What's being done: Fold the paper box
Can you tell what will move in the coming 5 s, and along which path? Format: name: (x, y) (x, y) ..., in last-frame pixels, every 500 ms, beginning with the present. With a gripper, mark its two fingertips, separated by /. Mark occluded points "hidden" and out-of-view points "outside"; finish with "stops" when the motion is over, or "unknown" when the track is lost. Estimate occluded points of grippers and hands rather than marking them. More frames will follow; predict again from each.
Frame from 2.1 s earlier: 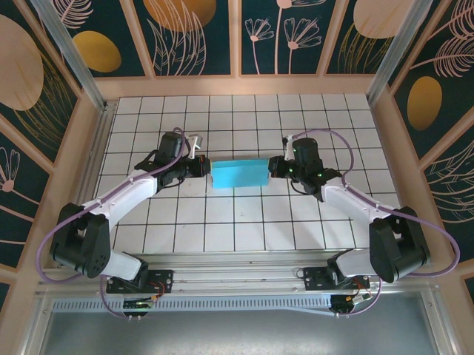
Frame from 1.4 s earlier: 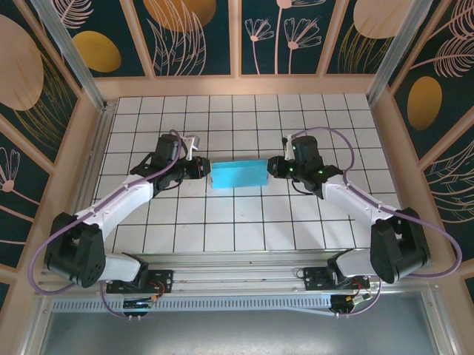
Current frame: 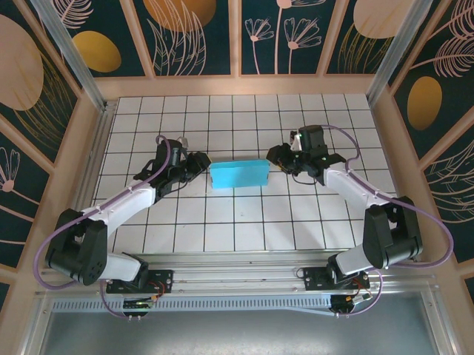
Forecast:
blue paper box: (239, 174) (240, 173) (240, 173) (240, 174) (240, 174) (240, 173) (240, 177) (240, 185) (238, 197) (238, 196) (240, 188)
robot's left gripper: (205, 164)/(209, 160) (208, 162)/(209, 161) (202, 166)/(209, 161) (205, 166)/(209, 163) (206, 169)/(209, 167) (203, 171)/(211, 166) (210, 170)/(212, 168) (204, 188)/(211, 183) (202, 184)/(213, 180) (207, 189)/(216, 186) (209, 187)/(215, 185)
robot's right gripper: (267, 157)/(272, 161) (267, 158)/(271, 161) (269, 156)/(274, 160) (270, 160)/(273, 162) (270, 162)/(272, 163) (268, 156)/(274, 160) (267, 162)/(270, 164) (271, 180)/(278, 184) (267, 185)/(276, 190) (260, 199)/(267, 203) (260, 197)/(264, 201)

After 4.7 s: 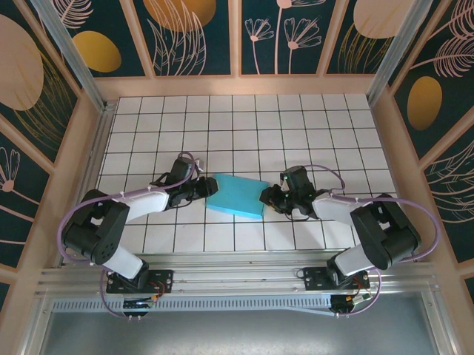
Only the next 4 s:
blue paper box: (238, 196) (242, 183) (246, 171) (250, 158) (245, 145) (240, 132) (236, 121) stops
robot's left gripper: (210, 189)/(216, 187) (206, 185)/(215, 183) (210, 186)/(215, 185) (225, 156)/(229, 155) (217, 124)/(220, 123) (210, 122)/(215, 119) (201, 121)/(215, 114) (152, 141)/(177, 134) (121, 174)/(149, 166)
robot's right gripper: (260, 199)/(265, 203) (259, 194)/(265, 197) (260, 192)/(265, 195) (272, 156)/(276, 159) (263, 126)/(267, 129) (254, 117)/(260, 122) (264, 108)/(276, 116) (309, 133)/(330, 139) (317, 162)/(341, 166)

